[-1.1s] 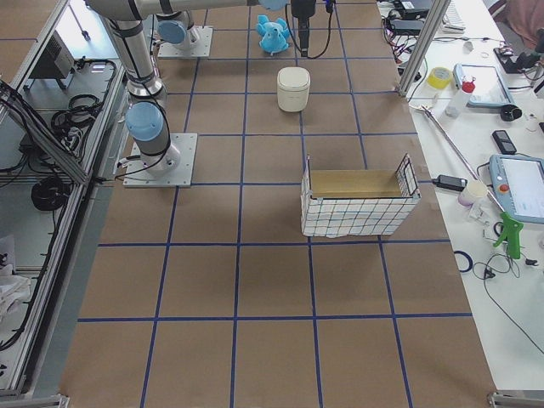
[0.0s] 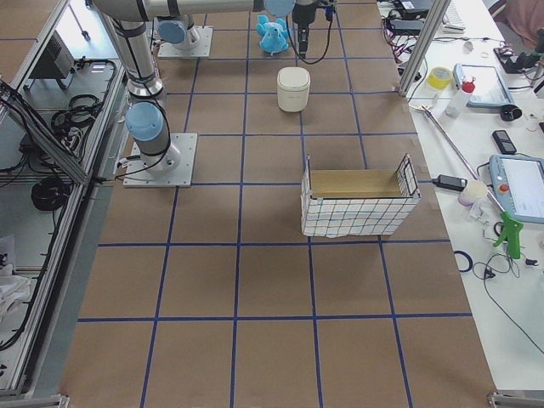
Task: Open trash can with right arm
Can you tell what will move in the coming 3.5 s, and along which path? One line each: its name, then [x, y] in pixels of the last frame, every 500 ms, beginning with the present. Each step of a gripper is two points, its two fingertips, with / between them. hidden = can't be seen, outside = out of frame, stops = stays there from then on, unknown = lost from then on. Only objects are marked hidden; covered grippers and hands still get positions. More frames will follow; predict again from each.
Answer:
black robot gripper: [302, 58]/[303, 58] [298, 71]/[300, 71] [295, 80]/[297, 80] [292, 83]/[294, 83] [295, 74]/[297, 74] [299, 67]/[301, 67] [304, 62]/[305, 62] [308, 56]/[310, 56]

